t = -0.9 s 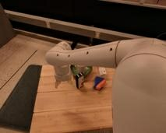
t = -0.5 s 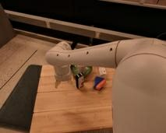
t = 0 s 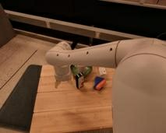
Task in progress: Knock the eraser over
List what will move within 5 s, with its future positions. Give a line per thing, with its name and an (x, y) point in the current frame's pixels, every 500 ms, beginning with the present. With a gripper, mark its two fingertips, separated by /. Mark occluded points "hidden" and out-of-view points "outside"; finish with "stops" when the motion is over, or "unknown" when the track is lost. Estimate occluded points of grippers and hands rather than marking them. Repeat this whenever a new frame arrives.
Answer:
robot's right gripper: (58, 88)/(74, 86) (58, 88)/(74, 86) (58, 88)/(74, 86) (58, 88)/(74, 86) (58, 87)/(74, 85) (64, 84)/(80, 84) (73, 82)/(89, 84) (80, 82)/(96, 86) (87, 85)/(98, 88) (95, 85)/(96, 86) (92, 82)/(94, 82)

